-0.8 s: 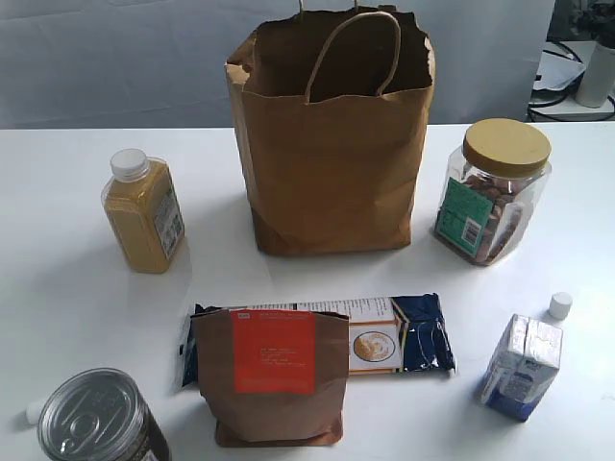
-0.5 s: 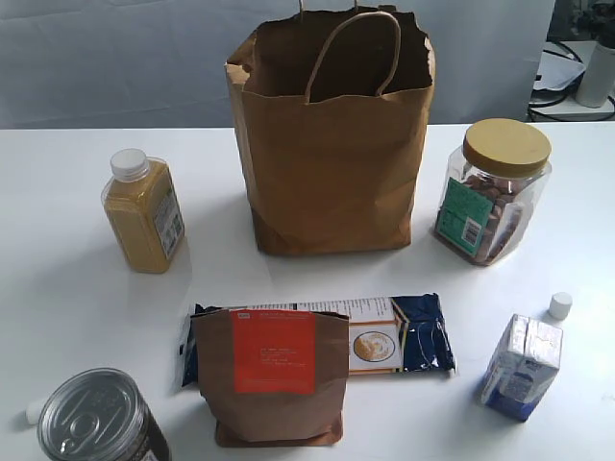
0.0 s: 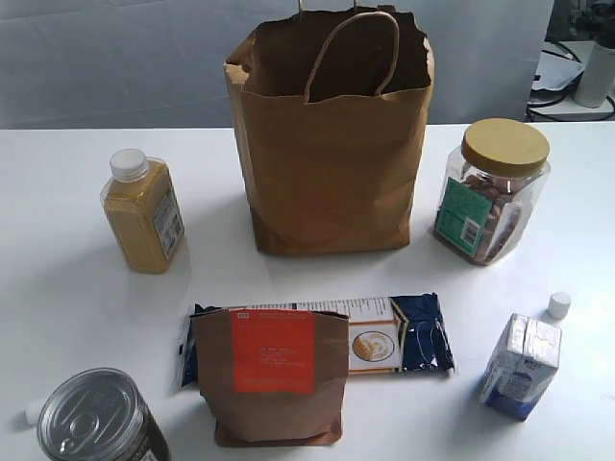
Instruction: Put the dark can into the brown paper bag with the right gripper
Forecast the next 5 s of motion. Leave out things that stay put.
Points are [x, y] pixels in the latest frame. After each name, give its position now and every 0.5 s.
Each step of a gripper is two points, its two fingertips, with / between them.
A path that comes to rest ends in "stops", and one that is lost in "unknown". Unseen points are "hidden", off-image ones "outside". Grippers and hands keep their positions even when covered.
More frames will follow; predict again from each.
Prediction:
dark can with silver lid: [104, 426] [104, 426] [104, 426] [104, 426] [101, 426] [97, 425] [63, 323] [31, 221] hidden hidden [338, 48]
right gripper: outside [225, 265]/[209, 223] [5, 338]/[0, 250] [19, 442]/[62, 360] [37, 448]/[74, 372] [55, 454]/[86, 384] [36, 343]/[67, 286] [10, 230]/[43, 182] outside outside [321, 73]/[347, 54]

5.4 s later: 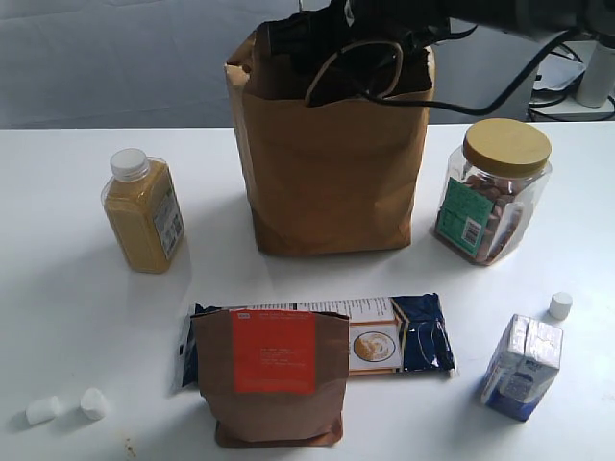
right gripper: [319, 144]/[346, 125] [309, 101]/[351, 77] outside outside outside outside outside outside outside outside outside

